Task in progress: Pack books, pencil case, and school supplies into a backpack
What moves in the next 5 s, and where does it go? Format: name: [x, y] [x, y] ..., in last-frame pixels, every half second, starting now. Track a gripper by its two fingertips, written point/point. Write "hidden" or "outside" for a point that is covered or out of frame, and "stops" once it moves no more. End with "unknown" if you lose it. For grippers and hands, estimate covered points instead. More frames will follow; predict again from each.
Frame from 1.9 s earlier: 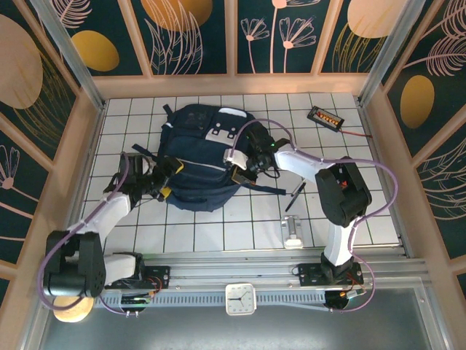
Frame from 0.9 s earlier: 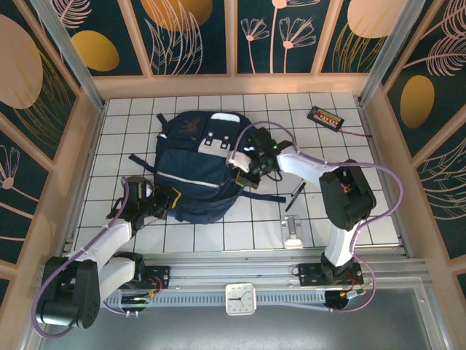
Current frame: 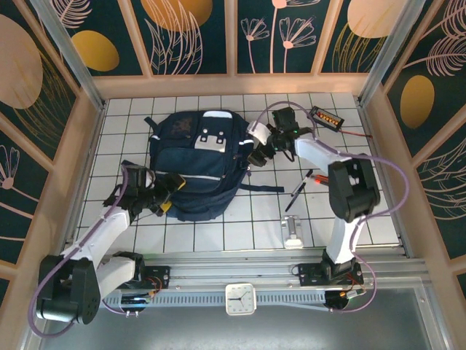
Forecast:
navy blue backpack: [199, 163] [199, 163] [199, 163] [200, 163] [205, 164] [209, 163] [209, 159] stops
left gripper: [183, 182]/[170, 206] [181, 180]/[159, 203] [183, 183]/[161, 204] [185, 183]/[163, 204] [187, 181]/[168, 202] [190, 178]/[173, 199] [194, 175]/[175, 196] [194, 176]/[174, 196] [198, 176]/[189, 190] [203, 176]/[202, 186] [211, 177]/[209, 185]
right gripper: [248, 159]/[258, 166] [224, 174]/[235, 182] [226, 180]/[233, 185] [225, 181]/[230, 185] [221, 189]/[228, 194] [215, 194]/[222, 199] [201, 187]/[207, 194] [215, 173]/[230, 180] [218, 172]/[230, 179] [220, 170]/[228, 177] [216, 164]/[225, 171]

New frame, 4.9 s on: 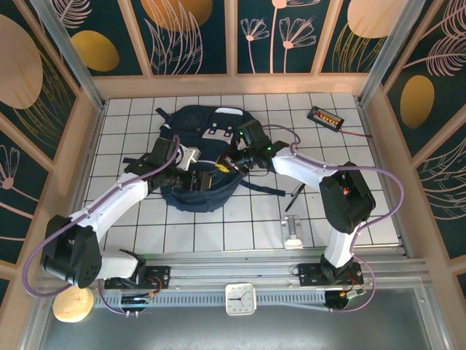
navy blue backpack: [207, 157] [205, 156] [205, 156] [216, 161] [217, 161] [219, 162] [219, 162] [218, 161] [221, 160] [224, 157] [227, 154]
black pen: [296, 197] [296, 197] [296, 197] [299, 200] [302, 201] [304, 203] stops
left gripper: [210, 178]/[209, 186] [213, 174]/[210, 182] [203, 175]/[201, 182] [177, 171]/[175, 179] [183, 174]/[182, 181] [189, 178]/[188, 184] [193, 179]/[191, 186] [192, 179]/[191, 186] [188, 167]/[186, 174] [203, 162]/[199, 172] [219, 157]/[212, 169]
right gripper: [216, 165]/[225, 171] [216, 163]/[224, 169] [216, 163]/[225, 169] [238, 161]/[247, 167] [235, 159]/[244, 170] [231, 158]/[241, 173] [230, 156]/[239, 170] [234, 157]/[241, 165] [241, 156]/[250, 163] [239, 146]/[248, 153] [237, 135]/[245, 143]

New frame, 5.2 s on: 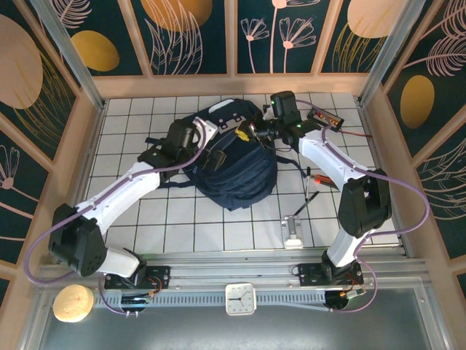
navy blue backpack: [229, 153] [227, 153] [223, 154] [219, 155] stops
white pen: [307, 184] [307, 184] [307, 184] [307, 184] hidden hidden hidden hidden hidden [249, 147] [273, 171]
black pen: [306, 204] [306, 204] [306, 204] [306, 204] [306, 204] [305, 204] [305, 197] [291, 185] [257, 167] [246, 166] [269, 189]
left gripper: [225, 155]/[217, 168] [231, 140]/[224, 151] [221, 135]/[218, 143] [218, 137]/[215, 145] stops
right gripper: [236, 131]/[245, 139] [239, 129]/[249, 140] [262, 138]/[278, 156] [307, 172]/[327, 192] [297, 188]/[315, 205] [299, 195]/[309, 205] [300, 189]/[307, 197] [286, 178]/[294, 185] [254, 160]/[262, 167] [243, 160]/[251, 166] [265, 185]/[273, 191]

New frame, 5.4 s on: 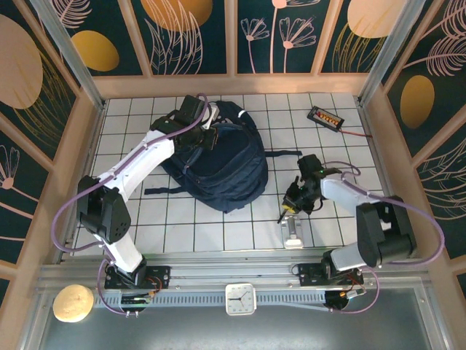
navy blue backpack: [217, 157] [215, 159] [215, 159] [215, 159] [215, 159] [215, 159] [215, 159] [214, 159] [210, 159] stops
white pen: [293, 190] [285, 186] [283, 185] [284, 185] [282, 183] [271, 166] [259, 150] [240, 141] [226, 144] [217, 148] [222, 154]
right gripper: [283, 205]/[291, 211] [283, 183]/[299, 193] [277, 168]/[296, 179] [280, 170]/[294, 177] [284, 171]/[289, 174] [275, 154]/[281, 158] [267, 137]/[272, 143] [248, 127]/[253, 133] [234, 131]/[239, 137] [225, 135]/[230, 141] [230, 140]/[235, 146]

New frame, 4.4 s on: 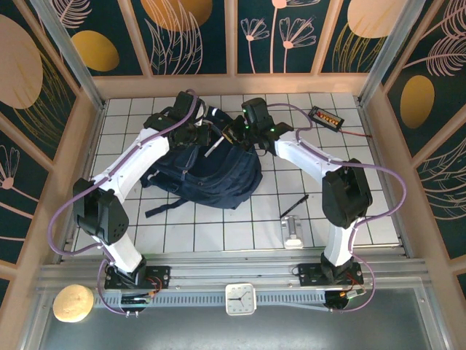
white pen: [215, 147] [224, 155] [216, 151] hidden hidden hidden hidden hidden hidden hidden hidden
black pen: [294, 206] [294, 206] [294, 206] [294, 206] [294, 206] [294, 206] [294, 207] [294, 204] [285, 179] [264, 148] [240, 145]
right gripper: [223, 133]/[228, 140] [232, 141]/[237, 147] [224, 136]/[229, 142] [232, 131]/[246, 146] [265, 166]/[282, 183] [292, 196]/[311, 213] [292, 195]/[307, 209] [297, 196]/[304, 203] [288, 170]/[294, 176] [273, 137]/[280, 145] [260, 130]/[270, 143]

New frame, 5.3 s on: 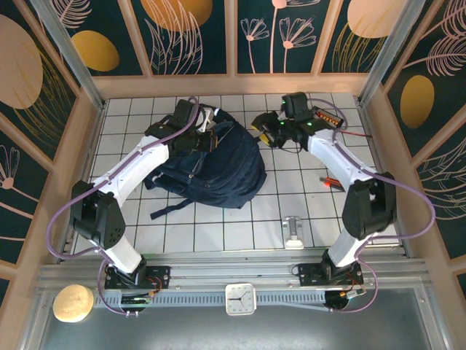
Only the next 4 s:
navy blue backpack: [208, 159] [216, 165] [217, 165] [217, 165] [217, 165] [217, 165] [218, 164] [223, 161] [230, 155]
left gripper: [216, 140]/[215, 149] [219, 141]/[218, 149] [218, 142]/[216, 152] [199, 151]/[199, 161] [197, 162]/[189, 176] [199, 163]/[187, 178] [200, 164]/[188, 177] [204, 164]/[194, 175] [217, 160]/[208, 171]
right gripper: [253, 126]/[264, 142] [256, 128]/[267, 144] [254, 136]/[267, 150] [249, 147]/[266, 157] [246, 154]/[263, 164] [248, 157]/[265, 166] [249, 157]/[266, 165] [244, 160]/[261, 167] [227, 175]/[242, 182]

